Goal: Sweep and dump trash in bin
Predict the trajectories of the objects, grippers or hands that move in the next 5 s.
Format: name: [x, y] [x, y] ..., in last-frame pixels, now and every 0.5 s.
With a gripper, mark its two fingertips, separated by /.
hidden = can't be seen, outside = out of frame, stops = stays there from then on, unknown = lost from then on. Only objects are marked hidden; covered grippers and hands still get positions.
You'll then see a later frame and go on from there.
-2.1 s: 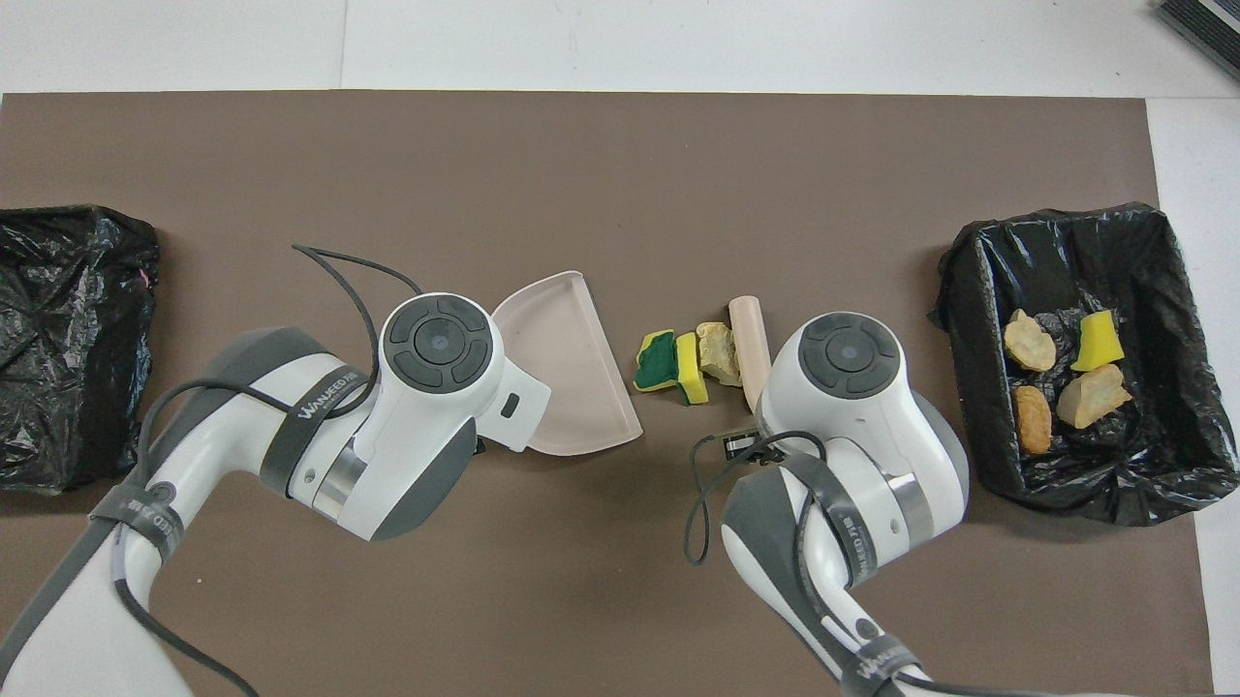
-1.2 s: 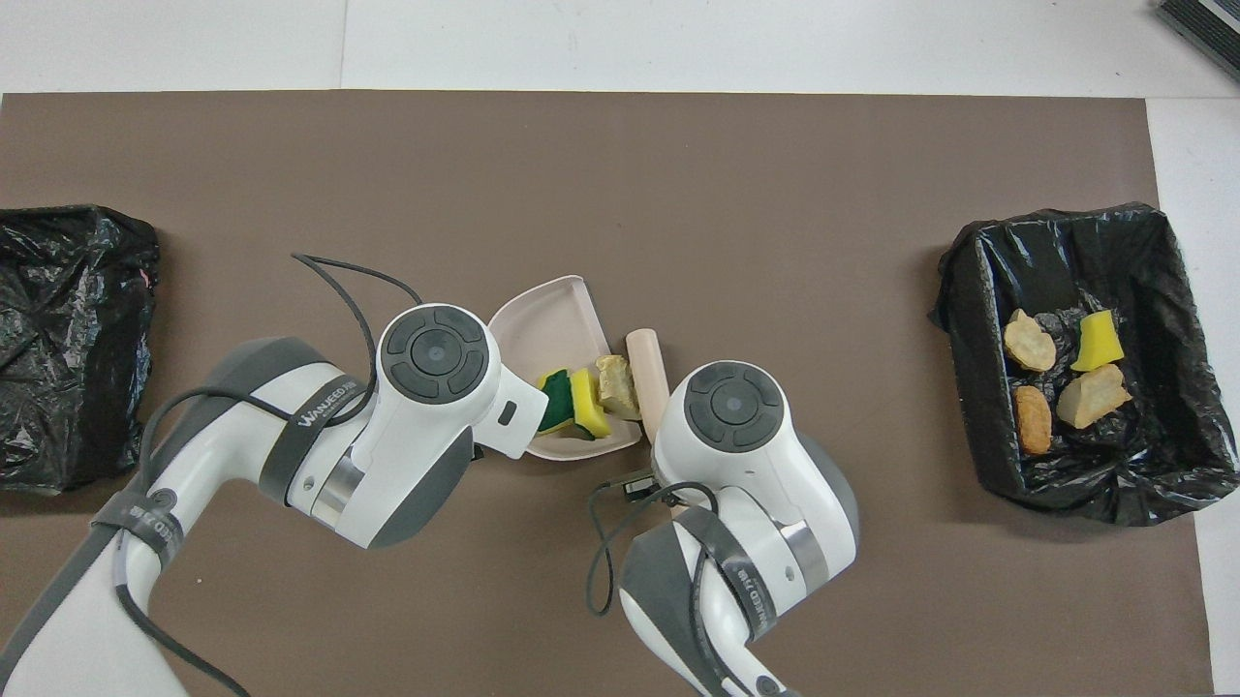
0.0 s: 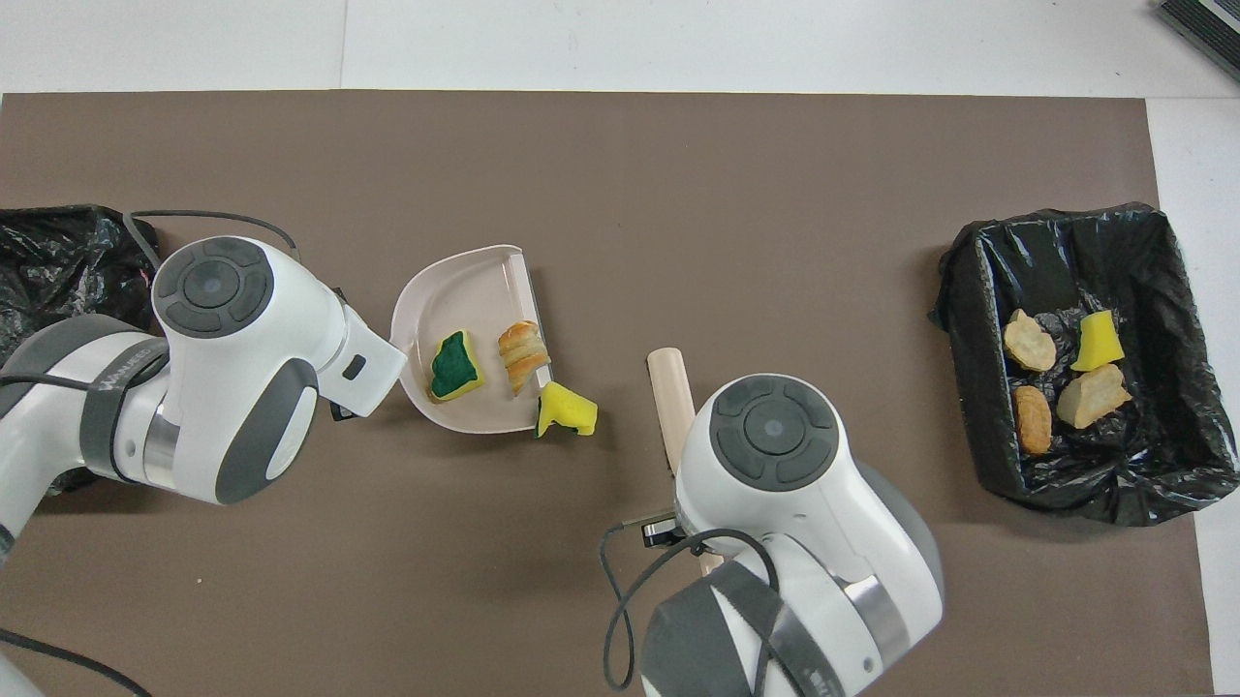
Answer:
beige dustpan: [448, 348] [396, 347] [344, 363] [342, 379] [363, 388] [373, 391] [365, 390] [316, 379] [87, 365] [0, 374] hidden
beige hand brush: [688, 461] [665, 482] [607, 512] [568, 515] [551, 513] [484, 510] [537, 519] [540, 546] [554, 578] [560, 590] [560, 590]
green-topped sponge piece: [455, 366] [404, 366] [350, 382] [346, 396] [367, 404] [360, 401] [350, 400] [316, 389] hidden hidden hidden
yellow sponge piece: [566, 409] [522, 435] [520, 414] [505, 409] [494, 405] [434, 397] [427, 400] [376, 387] [119, 377] [8, 393] [14, 395]
croissant piece: [521, 354] [471, 358] [419, 371] [414, 385] [435, 394] [395, 378] [385, 377] [351, 366] hidden hidden [4, 335]
robot's left gripper: [351, 380]/[348, 355] [298, 373]/[295, 348] [253, 389]/[251, 364] [227, 405]/[224, 381] [274, 410]/[273, 386] [280, 413]/[278, 389] [265, 412]/[263, 388] [105, 385]/[102, 359] outside outside outside
robot's right gripper: [700, 543]/[678, 547] [691, 547]/[670, 551] [626, 570]/[606, 573] [589, 571]/[570, 573] [535, 573]/[516, 575] [494, 564]/[474, 564] [549, 577]/[529, 578] [557, 653]/[536, 655] [578, 655]/[545, 658] [607, 620]/[527, 635] [697, 514]/[609, 548]

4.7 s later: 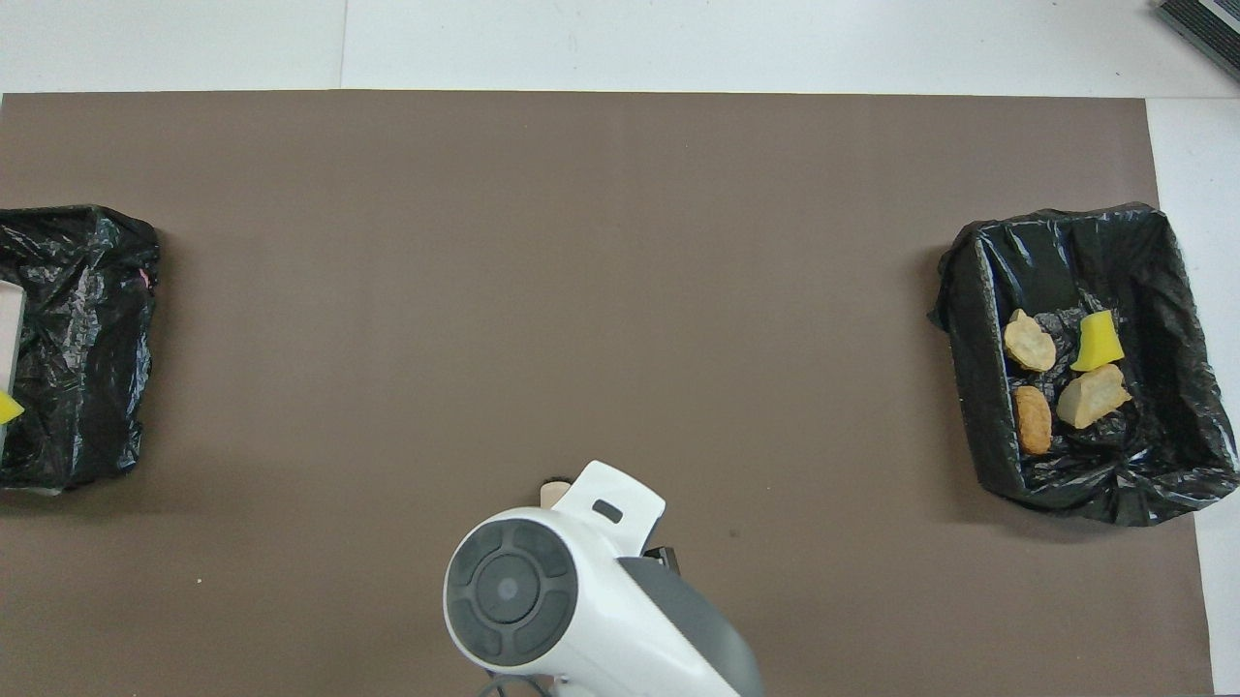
beige dustpan: [0, 383] hidden hidden hidden hidden [101, 302] [233, 281] [366, 272] [491, 280] [538, 285] [554, 298]
yellow sponge piece: [0, 405] [23, 389] stops
robot's left gripper: outside outside outside outside outside outside [199, 355]/[173, 340] [366, 344]/[338, 340] [490, 357]/[464, 355] [553, 356]/[529, 357] [567, 368]/[536, 369]
robot's right gripper: [637, 581]/[552, 601] [731, 473]/[641, 512] [878, 373]/[793, 424] [1008, 311]/[911, 348] [1134, 280]/[1029, 295] [1167, 297]/[1063, 304] [1180, 319]/[1075, 320] stops

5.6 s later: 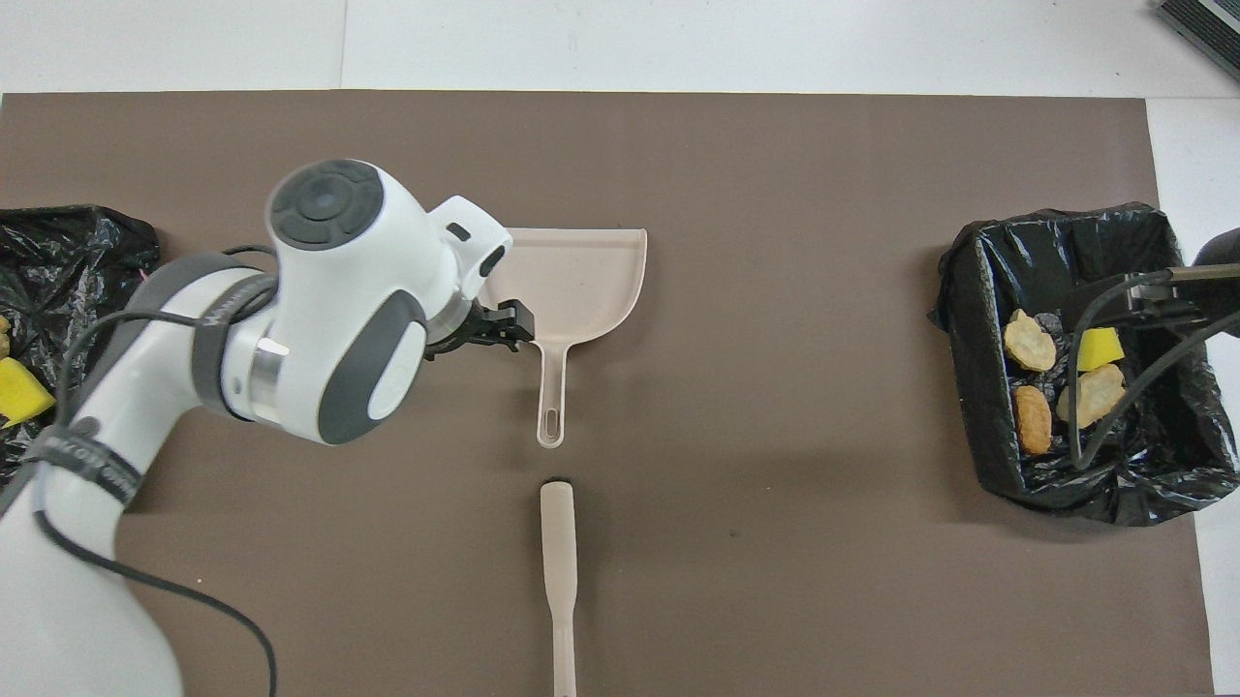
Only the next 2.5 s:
robot's left gripper: [511, 340]/[434, 348] [310, 334]/[219, 339] [109, 342]/outside [50, 323]/outside [49, 322]/outside unknown

